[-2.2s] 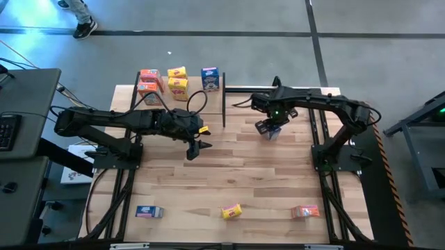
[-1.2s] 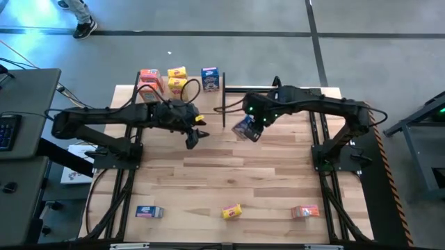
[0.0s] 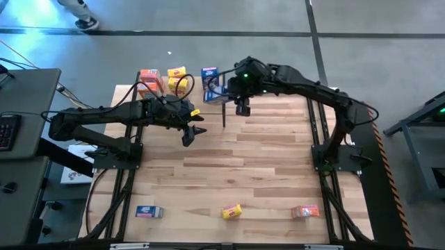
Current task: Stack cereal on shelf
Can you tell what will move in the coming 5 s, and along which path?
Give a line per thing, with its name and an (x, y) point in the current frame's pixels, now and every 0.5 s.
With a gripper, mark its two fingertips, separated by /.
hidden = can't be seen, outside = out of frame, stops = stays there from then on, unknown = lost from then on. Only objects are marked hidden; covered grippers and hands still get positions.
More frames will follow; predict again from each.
blue cereal box: (217, 96) (212, 94) (211, 90) (215, 108) (220, 127) (220, 137) (223, 138) (220, 146) (210, 144) stops
robot's left gripper: (204, 120)/(206, 130) (204, 120)/(206, 130) (204, 120)/(206, 130) (204, 120)/(207, 129) (204, 120)/(206, 130) (202, 120)/(205, 130) (200, 113)/(204, 125) (201, 126)/(204, 139) (205, 129)/(206, 142) (208, 127)/(209, 141) (211, 129)/(212, 143)
robot's right gripper: (229, 98)/(230, 91) (224, 95)/(225, 87) (225, 91)/(225, 83) (227, 108)/(227, 101) (228, 128)/(228, 121) (229, 136)/(228, 129) (232, 137)/(231, 131) (229, 145)/(228, 138) (219, 145)/(219, 137) stops

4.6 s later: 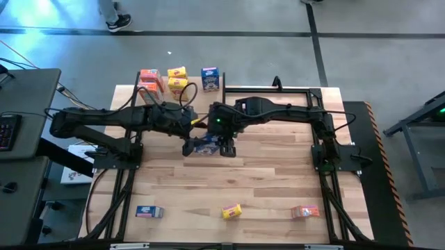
blue cereal box: (208, 144) (208, 145) (208, 145) (208, 145) (208, 145) (208, 145) (208, 145) (211, 141) (214, 131) (216, 120) (215, 110)
robot's left gripper: (209, 128)/(210, 142) (212, 129)/(212, 143) (212, 131)/(212, 142) (212, 134)/(212, 143) (212, 135)/(212, 143) (212, 135)/(212, 143) (212, 135)/(212, 143) (213, 131)/(213, 139) (216, 120)/(217, 129) (217, 109)/(218, 118) (214, 101)/(216, 109)
robot's right gripper: (217, 145)/(217, 138) (216, 146)/(216, 139) (216, 146)/(216, 139) (216, 146)/(216, 139) (216, 146)/(216, 138) (216, 146)/(216, 139) (217, 145)/(217, 136) (220, 141)/(220, 128) (238, 124)/(237, 110) (249, 118)/(250, 104) (252, 124)/(254, 111)

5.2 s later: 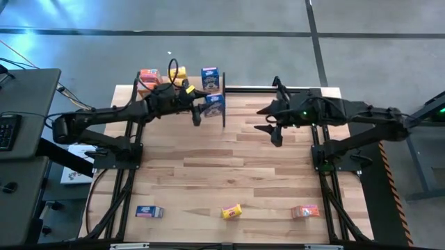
blue cereal box: (213, 106) (211, 99) stops
robot's left gripper: (211, 95)/(214, 103) (209, 88)/(212, 96) (208, 86)/(211, 94) (208, 86)/(211, 94) (208, 86)/(211, 94) (208, 87)/(212, 95) (209, 86)/(212, 94) (209, 86)/(212, 94) (209, 87)/(212, 94) (207, 86)/(212, 95) (205, 85)/(210, 94)
robot's right gripper: (254, 126)/(256, 114) (265, 130)/(267, 117) (274, 136)/(276, 124) (280, 139)/(281, 129) (279, 142)/(280, 132) stops

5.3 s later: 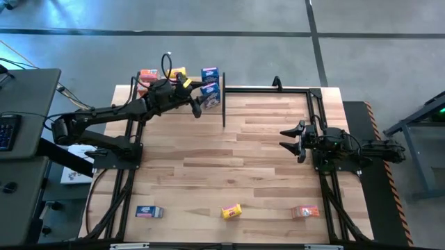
robot's left gripper: (206, 84)/(211, 93) (207, 93)/(212, 104) (211, 103)/(216, 113) (208, 101)/(214, 110) (211, 103)/(217, 112) (214, 102)/(220, 110) (213, 102)/(219, 110) (208, 107)/(213, 116) (188, 102)/(193, 113) (173, 83)/(178, 95) (171, 77)/(176, 91)

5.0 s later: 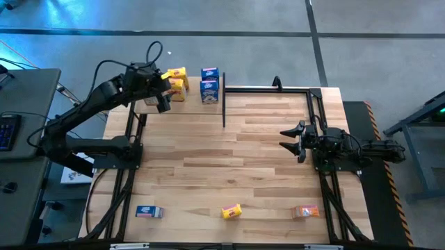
robot's left gripper: (171, 77)/(176, 91) (173, 78)/(177, 91) (174, 78)/(177, 91) (174, 79)/(177, 90) (175, 79)/(178, 89) (177, 79)/(180, 89) (175, 77)/(179, 89) (170, 73)/(176, 86) (169, 78)/(176, 92) (183, 97)/(188, 110) (198, 115)/(201, 128)

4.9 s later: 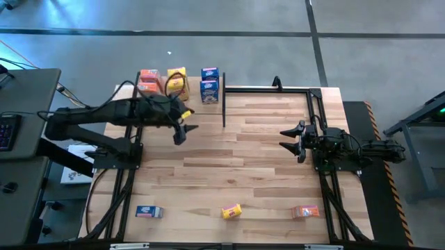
robot's left gripper: (194, 112)/(198, 125) (209, 124)/(211, 138) (218, 130)/(220, 144) (219, 130)/(221, 144) stops
robot's right gripper: (279, 143)/(279, 133) (279, 143)/(279, 133) (279, 143)/(279, 134) (287, 146)/(285, 134) (295, 144)/(295, 134) (299, 157)/(298, 146) (301, 180)/(301, 168) (303, 204)/(304, 191) (307, 216)/(309, 202) stops

